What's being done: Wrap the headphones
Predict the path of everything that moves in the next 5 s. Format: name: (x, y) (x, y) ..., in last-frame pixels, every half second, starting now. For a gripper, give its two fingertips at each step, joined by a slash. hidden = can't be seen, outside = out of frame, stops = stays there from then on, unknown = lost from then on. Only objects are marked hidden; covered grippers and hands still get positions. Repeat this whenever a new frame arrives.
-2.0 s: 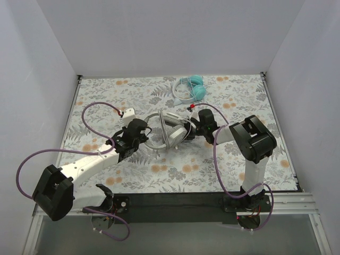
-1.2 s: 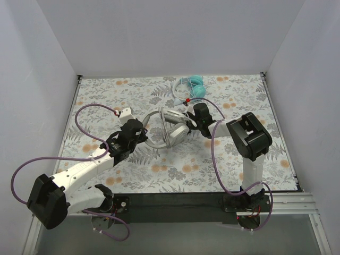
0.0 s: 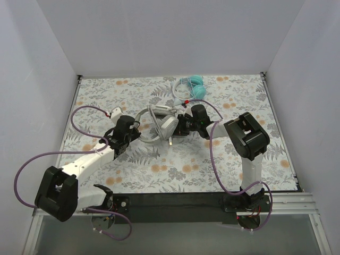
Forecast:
white-grey headphones with cable: (157, 124) (156, 123) (153, 123) (152, 119) (153, 115) (153, 110) (155, 107) (161, 101) stops
robot's left gripper: (135, 130)/(137, 129) (135, 131)/(137, 130) (133, 131)/(135, 129) (132, 130)/(133, 129) (132, 124)/(134, 123) (132, 119)/(134, 118) (133, 115)/(135, 114) (138, 107)/(140, 106) (137, 106)/(140, 105) stops
robot's right gripper: (168, 133)/(168, 133) (168, 133)/(169, 133) (168, 134)/(169, 134) (168, 134)/(169, 135) (170, 126)/(172, 126) (170, 116)/(172, 117) (162, 107)/(165, 108) (153, 102)/(157, 102) (155, 105)/(157, 105) (157, 108)/(160, 109) (156, 100)/(158, 101)

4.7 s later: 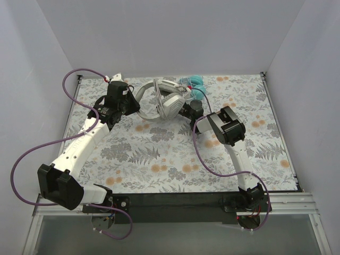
white-grey headphones with cable: (161, 99) (162, 98) (163, 98) (162, 97) (161, 99) (156, 101) (155, 103) (154, 103) (155, 101) (156, 99) (157, 98)
robot's left gripper: (137, 106)/(140, 105) (138, 104)/(140, 103) (138, 104)/(140, 103) (137, 103)/(139, 102) (139, 105)/(142, 104) (136, 111)/(138, 109) (136, 114)/(138, 113) (138, 114)/(139, 112) (139, 112)/(140, 111) stops
robot's right gripper: (157, 106)/(160, 107) (155, 98)/(158, 99) (159, 102)/(159, 103) (161, 108)/(162, 108) (162, 113)/(162, 113) (162, 117)/(162, 117) (163, 116)/(163, 116) stops

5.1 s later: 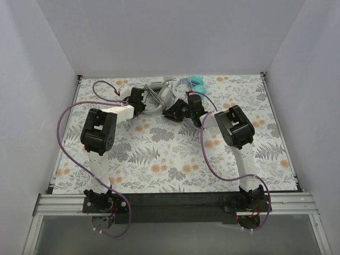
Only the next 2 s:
white-grey headphones with cable: (157, 98) (157, 94) (158, 90) stops
robot's left gripper: (138, 109)/(139, 108) (137, 105)/(139, 104) (138, 100)/(140, 98) (132, 99)/(141, 93) (134, 101)/(148, 92)
robot's right gripper: (163, 113)/(165, 115) (166, 114)/(169, 118) (177, 118)/(183, 121) (187, 113)/(198, 115) (196, 111)/(208, 111)

